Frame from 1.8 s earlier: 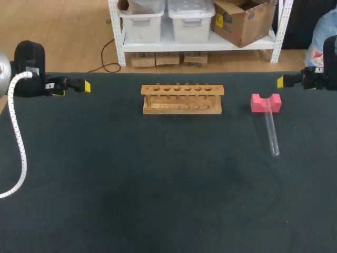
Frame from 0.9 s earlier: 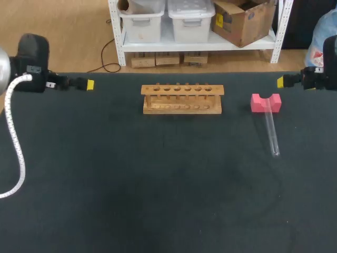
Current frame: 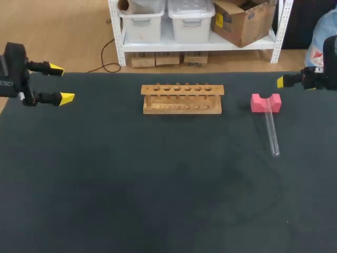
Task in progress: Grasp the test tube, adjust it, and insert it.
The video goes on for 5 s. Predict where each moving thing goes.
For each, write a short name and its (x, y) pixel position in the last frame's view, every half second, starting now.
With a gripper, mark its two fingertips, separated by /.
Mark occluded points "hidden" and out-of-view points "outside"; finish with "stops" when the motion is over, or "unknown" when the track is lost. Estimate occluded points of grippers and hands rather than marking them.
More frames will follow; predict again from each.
robot's left gripper: (62, 73)/(71, 96) (78, 70)/(82, 94) (82, 73)/(87, 96) stops
robot's right gripper: (280, 84)/(305, 86) (280, 84)/(305, 86) (280, 84)/(305, 86) (280, 84)/(305, 86) (278, 85)/(303, 83) (271, 98)/(298, 95) (265, 104)/(295, 100) (255, 98)/(287, 95) (251, 103)/(283, 101) (252, 114)/(284, 110) (252, 118)/(283, 113)

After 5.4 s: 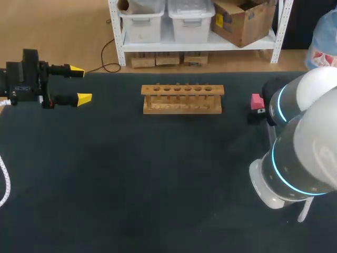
clear glass test tube: (271, 128) (271, 128) (271, 128) (271, 128) (271, 128) (271, 127) (271, 126) (271, 126) (262, 121) (247, 114) (232, 107)
robot's right gripper: (254, 119)/(284, 114) (256, 121)/(284, 117) (255, 123)/(282, 120) (258, 124)/(280, 121) (262, 124)/(276, 122) (265, 124)/(275, 122) (268, 124)/(274, 123) (267, 122)/(274, 122) (267, 117)/(274, 117) (256, 104)/(263, 105) (232, 99)/(239, 100)

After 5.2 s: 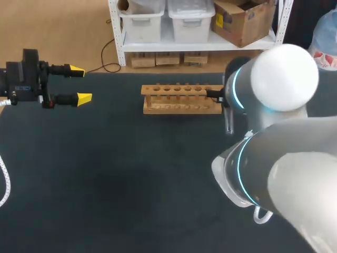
clear glass test tube: (227, 104) (213, 107) (206, 109) (204, 111) (203, 116) (203, 119) (204, 117) (204, 106) (206, 85) (207, 64) (202, 52)
robot's right gripper: (224, 99)/(231, 99) (209, 102)/(216, 102) (202, 105)/(209, 105) (201, 106)/(208, 107) (200, 109)/(206, 110) (200, 110)/(207, 111) (201, 111)/(208, 111) (201, 99)/(208, 99) (203, 70)/(210, 70) (202, 51)/(209, 51) (196, 47)/(204, 47)

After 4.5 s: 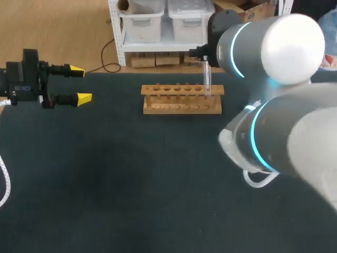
clear glass test tube: (207, 62) (201, 51) (196, 48) (197, 49) (200, 51) (202, 53) (202, 55) (201, 57) (199, 63) (199, 67) (197, 71)
robot's right gripper: (202, 51)/(209, 50) (196, 46)/(204, 47) (192, 42)/(199, 43) (195, 44)/(202, 44) (199, 44)/(207, 45) (201, 46)/(208, 46) (200, 48)/(207, 48) (199, 52)/(205, 52) (198, 58)/(204, 58) (197, 63)/(203, 63) (195, 68)/(202, 68)

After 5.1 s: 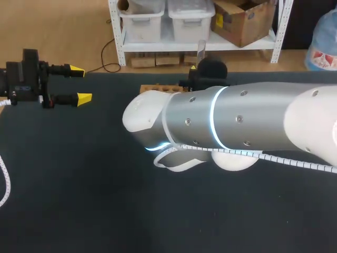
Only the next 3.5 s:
clear glass test tube: (197, 72) (197, 74) (197, 76) (197, 76) (197, 77) (196, 80) stops
robot's right gripper: (195, 68)/(202, 69) (195, 70)/(201, 71) (193, 72)/(204, 73) (196, 69)/(203, 70) (196, 69)/(203, 69) (189, 70)/(207, 71) (180, 70)/(209, 70) (186, 74)/(215, 71)

